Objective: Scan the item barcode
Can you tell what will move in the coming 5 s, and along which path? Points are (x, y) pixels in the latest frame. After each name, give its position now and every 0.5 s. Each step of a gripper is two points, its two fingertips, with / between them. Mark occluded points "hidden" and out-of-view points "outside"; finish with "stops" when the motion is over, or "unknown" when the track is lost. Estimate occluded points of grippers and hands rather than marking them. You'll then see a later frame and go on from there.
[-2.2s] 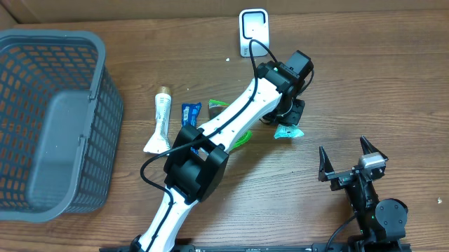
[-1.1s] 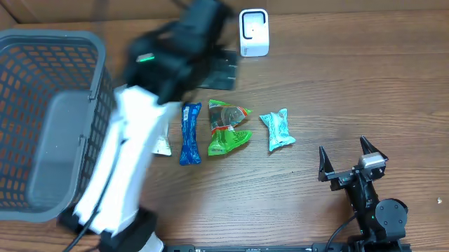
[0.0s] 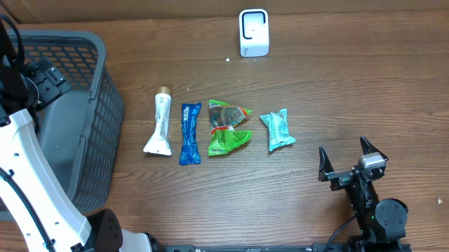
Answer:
teal snack packet: (278, 130) (278, 130) (278, 130) (278, 130) (278, 130) (278, 130) (278, 130) (278, 130) (278, 130) (277, 130) (289, 124)
robot's right gripper: (321, 147)/(359, 138) (321, 147)/(359, 138) (321, 147)/(359, 138) (321, 147)/(359, 138) (317, 148)/(354, 137) (310, 153)/(344, 137) (307, 119)/(341, 105) (292, 108)/(313, 109) (287, 112)/(287, 112) (274, 130)/(274, 130) (285, 125)/(286, 125)

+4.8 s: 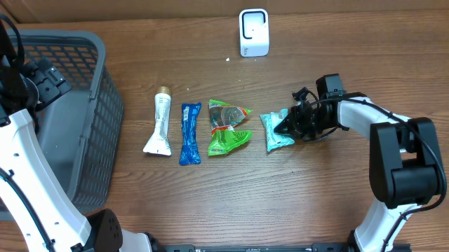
teal snack packet: (277, 130) (304, 116) (304, 116) (305, 117) (306, 117) (305, 116) (305, 116) (302, 111) (302, 108) (301, 106) (301, 101)
robot's right gripper: (277, 132)/(277, 132) (298, 98)/(307, 102) (276, 94)/(284, 96) (284, 122)/(295, 124) (314, 121)/(325, 123) (312, 109)/(338, 124) (307, 120)/(322, 132) (309, 119)/(311, 120) (311, 110)/(325, 113) (306, 112)/(315, 117) (310, 112)/(310, 112)

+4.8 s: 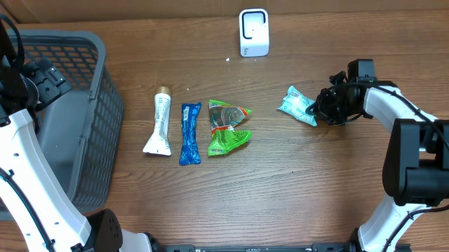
teal snack packet: (299, 106) (303, 93) (307, 86) (290, 77) (287, 16) hidden hidden (259, 11) (263, 9) (267, 8) (291, 19)
robot's right gripper: (309, 113)/(309, 113) (314, 97)/(314, 97) (317, 90)/(317, 90) (299, 81)/(299, 81) (303, 11)/(303, 11) (284, 1)/(284, 0) (268, 7)/(269, 6) (264, 12)/(264, 11) (273, 7)/(273, 7) (271, 6)/(271, 6) (268, 11)/(268, 11)

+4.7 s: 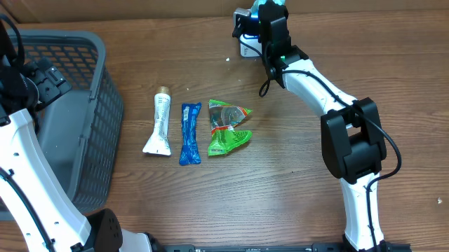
teal snack packet: (269, 7) (305, 28) (342, 49) (379, 69) (385, 87) (392, 105) (396, 115) stops
green candy bag: (228, 127) (228, 127) (228, 127) (228, 127) (228, 127) (228, 127) (228, 127) (228, 128) (227, 128) (225, 129) (238, 118)
robot's right gripper: (270, 6)/(270, 6) (264, 30)/(264, 30) (303, 64)/(303, 64) (391, 83)/(391, 83) (399, 110)/(405, 121) (382, 92)/(402, 117) (284, 80)/(309, 89) (233, 108)/(259, 112) (220, 114)/(245, 118) (225, 125)/(231, 126) (238, 121)/(238, 121)

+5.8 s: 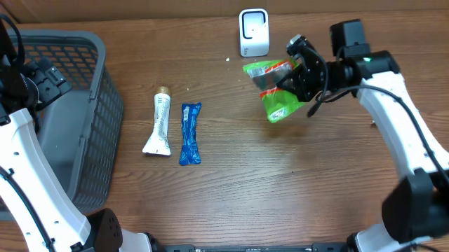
green candy bag: (276, 89) (297, 52) hidden (299, 0) (289, 4) (274, 10) (270, 11) (278, 15) (281, 15) (309, 32) (342, 54)
robot's right gripper: (278, 84)/(278, 84) (302, 55)/(302, 55) outside outside outside (273, 11)/(273, 11) (270, 10)/(270, 10) (279, 14)/(279, 14) (281, 14)/(281, 14) (285, 15)/(285, 15) (288, 64)/(288, 64)

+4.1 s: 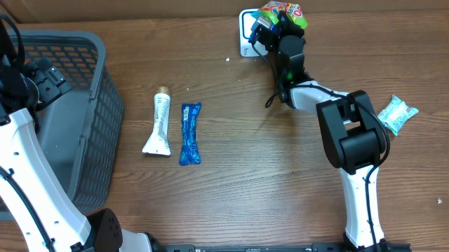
green candy bag: (282, 15) (315, 37) (349, 58) (377, 79) (383, 97) stops
robot's right gripper: (281, 15)/(281, 15) (285, 21)/(285, 21) (299, 70)/(299, 70) (393, 82)/(393, 82) (391, 92)/(399, 99) (379, 86)/(403, 108) (336, 54)/(363, 71) (222, 79)/(244, 82) (195, 112)/(212, 114) (189, 115)/(201, 117) (194, 117)/(197, 118)

